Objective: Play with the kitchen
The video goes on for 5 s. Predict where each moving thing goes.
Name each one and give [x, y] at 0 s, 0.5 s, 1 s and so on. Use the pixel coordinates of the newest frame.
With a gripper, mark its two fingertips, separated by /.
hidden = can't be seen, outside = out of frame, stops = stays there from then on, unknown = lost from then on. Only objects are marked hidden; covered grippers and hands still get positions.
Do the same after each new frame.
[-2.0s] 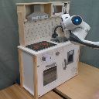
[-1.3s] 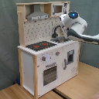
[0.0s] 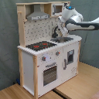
white robot gripper: [59, 30]/[62, 37] [61, 31]/[63, 38] [63, 33]/[65, 39] [63, 35]/[65, 41] [63, 36]/[64, 42] [62, 36]/[63, 42] [61, 37]/[61, 42] [60, 37]/[60, 43] [59, 38]/[60, 43] [59, 40]/[59, 43] [59, 40]/[60, 41]

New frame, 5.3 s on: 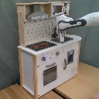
small steel pot: [60, 39] [57, 38] [55, 36] [51, 36] [47, 36] [43, 37] [41, 38] [39, 40] [37, 42] [36, 43] [36, 44]
white robot gripper: [60, 39]/[60, 40] [57, 37]/[58, 38] [55, 36]/[56, 37] [52, 35]/[53, 36] [48, 35]/[49, 36] [45, 35]/[46, 36] [43, 37]/[44, 38] [41, 39]/[41, 40] [39, 41]/[40, 43] [38, 40]/[42, 45] [39, 37]/[43, 43]

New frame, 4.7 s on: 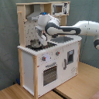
white robot gripper: [38, 39]/[42, 46] [39, 37]/[43, 42] [41, 34]/[45, 40] [43, 31]/[48, 38] [45, 29]/[50, 36] [46, 27]/[52, 34] [48, 26]/[53, 33] [48, 25]/[53, 32] [47, 25]/[53, 32] [46, 25]/[51, 32] [44, 26]/[49, 33]

